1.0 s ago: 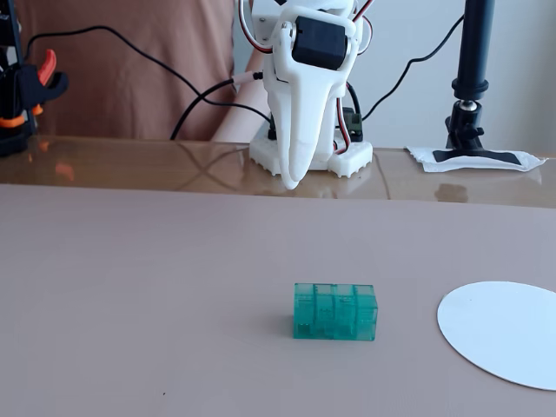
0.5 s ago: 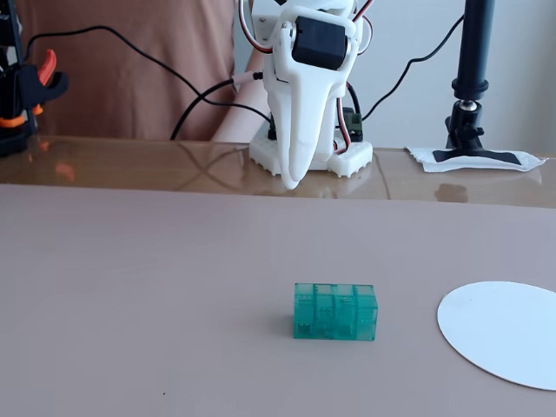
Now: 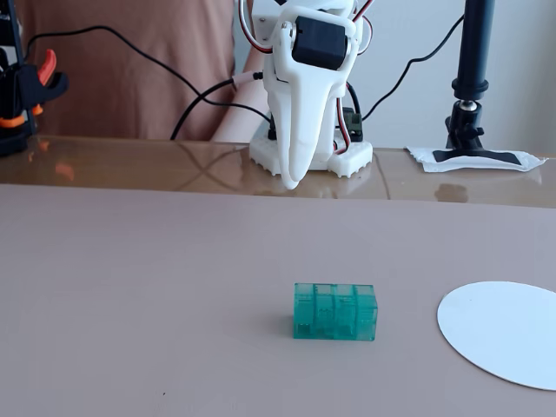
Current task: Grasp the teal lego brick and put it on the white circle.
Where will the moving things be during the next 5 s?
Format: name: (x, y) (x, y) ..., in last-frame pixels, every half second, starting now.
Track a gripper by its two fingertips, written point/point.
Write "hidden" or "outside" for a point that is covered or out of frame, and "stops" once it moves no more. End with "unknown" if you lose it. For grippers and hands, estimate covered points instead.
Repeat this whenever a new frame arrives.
translucent teal lego brick: (335, 311) (335, 311) (335, 311) (335, 311) (335, 311) (335, 311) (335, 311) (335, 302) (335, 292) (334, 281) (471, 52)
white robot gripper: (290, 188)/(296, 180) (290, 188)/(296, 180) (291, 188)/(297, 180) (301, 145)/(308, 135) (332, 97)/(339, 86) (299, 220)/(304, 216) (315, 251)/(322, 250) (319, 265)/(331, 271) (321, 277)/(337, 291) (323, 288)/(343, 310) (451, 57)/(492, 71)

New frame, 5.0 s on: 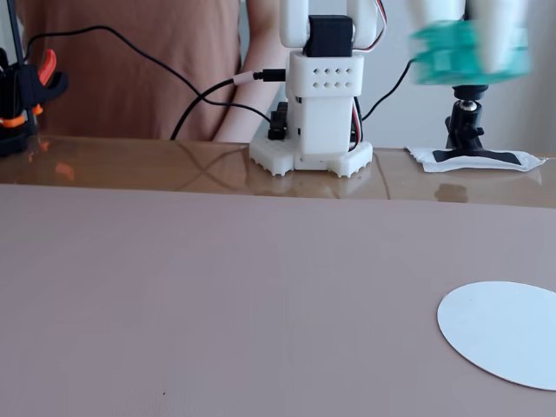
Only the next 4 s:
translucent teal lego brick: (471, 52) (537, 203) (539, 255) (533, 278) (527, 300) (525, 309) stops
white robot gripper: (451, 57)/(492, 71) (523, 206)/(554, 217) (523, 242)/(554, 248) outside outside outside outside (306, 133)/(312, 121) (301, 185)/(308, 175)

